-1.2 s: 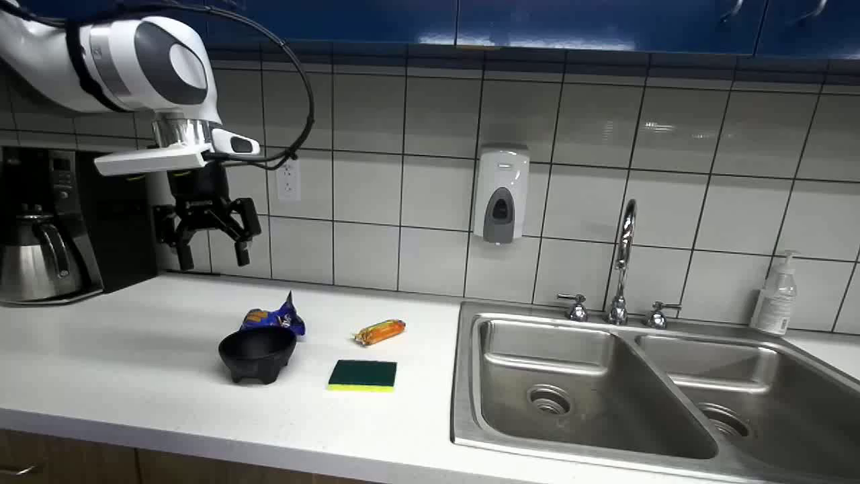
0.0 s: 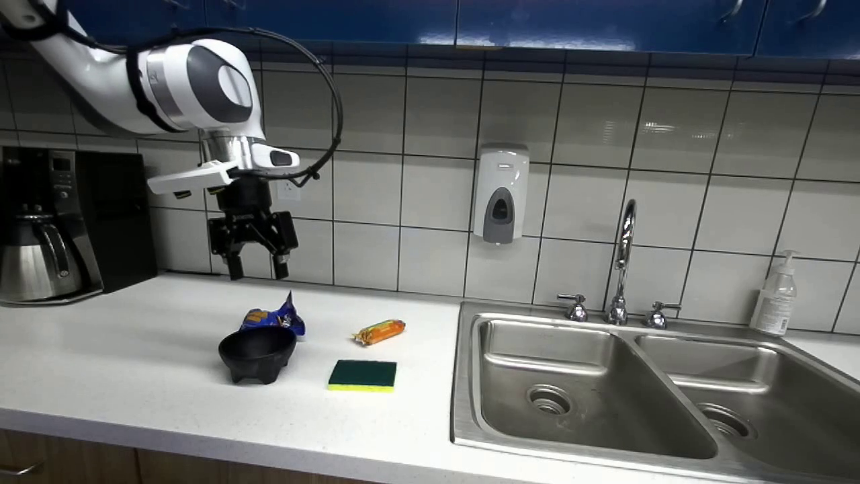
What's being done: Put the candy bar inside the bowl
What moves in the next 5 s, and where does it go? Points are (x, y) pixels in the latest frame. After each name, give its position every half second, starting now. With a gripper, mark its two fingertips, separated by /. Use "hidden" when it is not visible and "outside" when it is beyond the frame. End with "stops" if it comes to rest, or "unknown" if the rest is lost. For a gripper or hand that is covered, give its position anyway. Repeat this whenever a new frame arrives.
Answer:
orange candy bar: (379, 332) (379, 332) (379, 332) (379, 332) (379, 332) (379, 332) (379, 332) (379, 332) (378, 328) (368, 311) (343, 299)
gripper: (281, 277)/(237, 279) (318, 287)/(281, 286) (349, 294)/(316, 291) (365, 302)/(336, 297) (380, 310)/(353, 304) (386, 321)/(361, 314) (390, 331)/(365, 323) (388, 338)/(372, 332) (386, 337)/(375, 333) (374, 317)/(363, 313) (351, 304)/(338, 301)

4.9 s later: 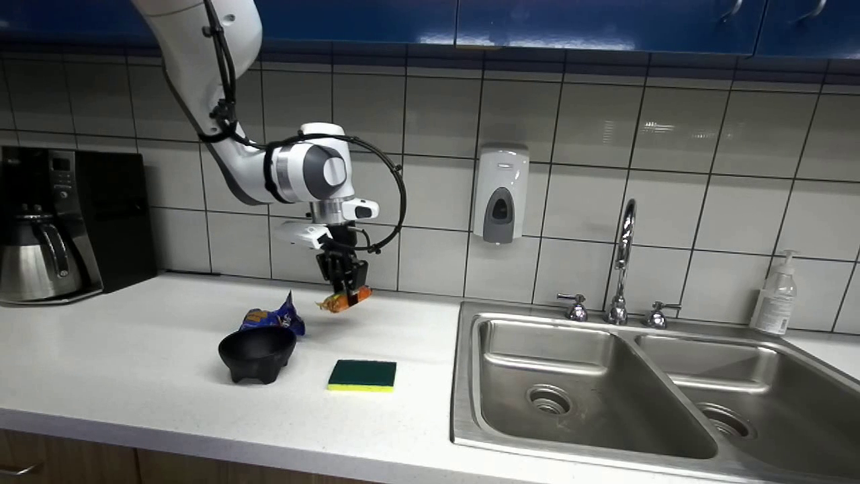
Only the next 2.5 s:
orange candy bar: (345, 298) (324, 302) (295, 310) (279, 319) (272, 329) (265, 339)
gripper: (353, 305)/(341, 301) (333, 306)/(319, 303) (306, 314)/(290, 312) (282, 323)/(265, 321) (280, 332)/(263, 329) (285, 331)/(252, 327)

